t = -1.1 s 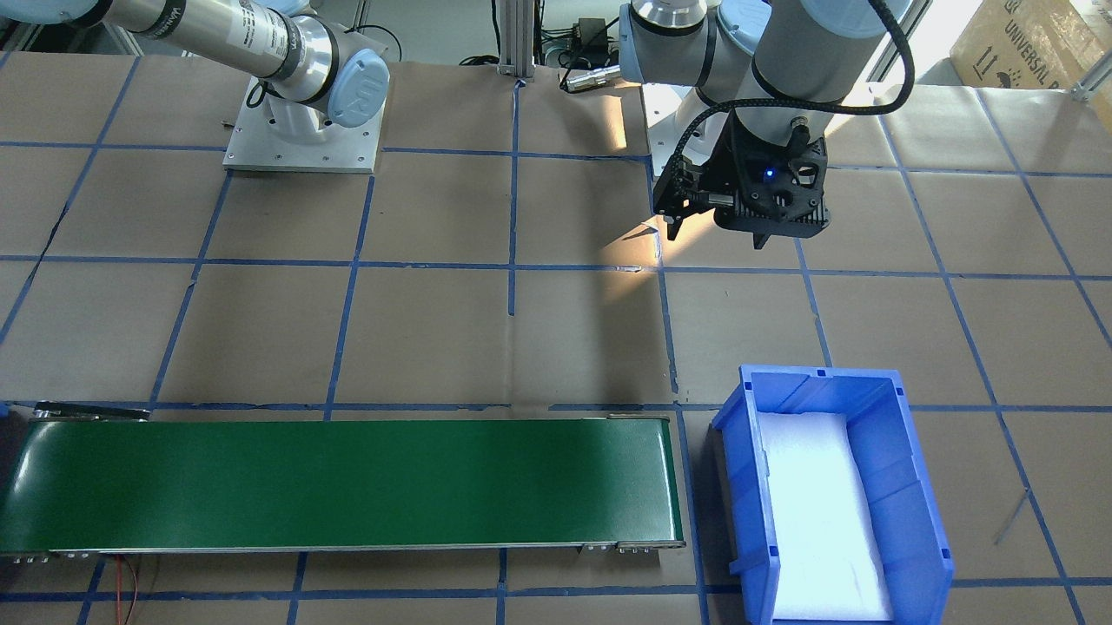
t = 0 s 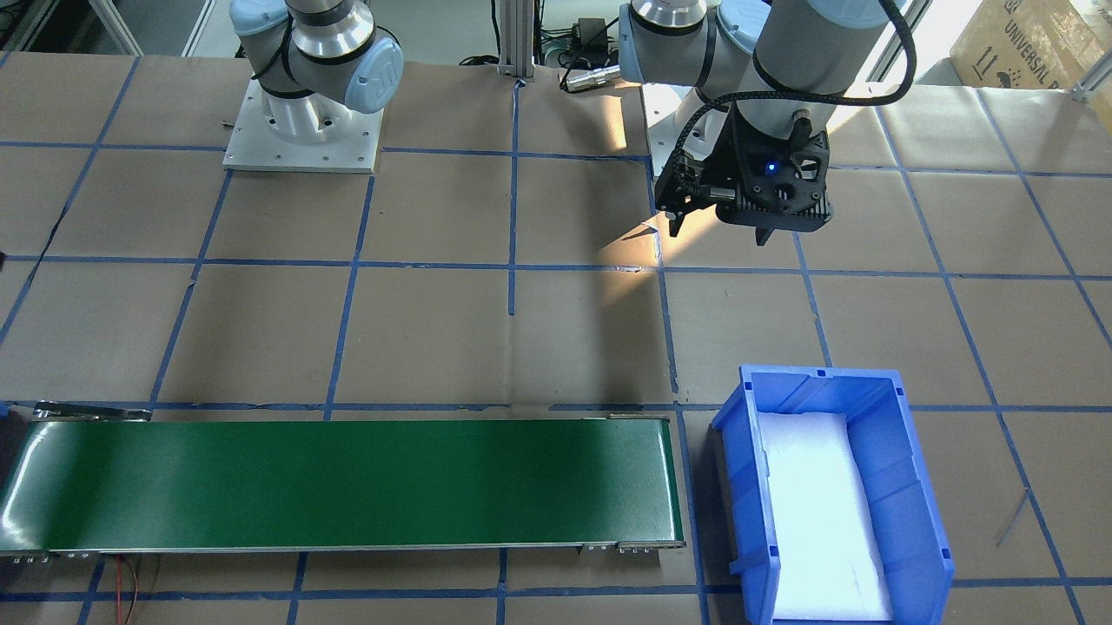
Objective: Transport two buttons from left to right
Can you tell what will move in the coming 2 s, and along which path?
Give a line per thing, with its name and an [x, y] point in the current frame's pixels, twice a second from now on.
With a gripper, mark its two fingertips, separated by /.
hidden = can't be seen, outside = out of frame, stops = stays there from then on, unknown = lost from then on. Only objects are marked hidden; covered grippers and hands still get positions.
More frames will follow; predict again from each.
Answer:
robot's right gripper: outside [192, 266]/[99, 269] [252, 260]/[159, 266] stops

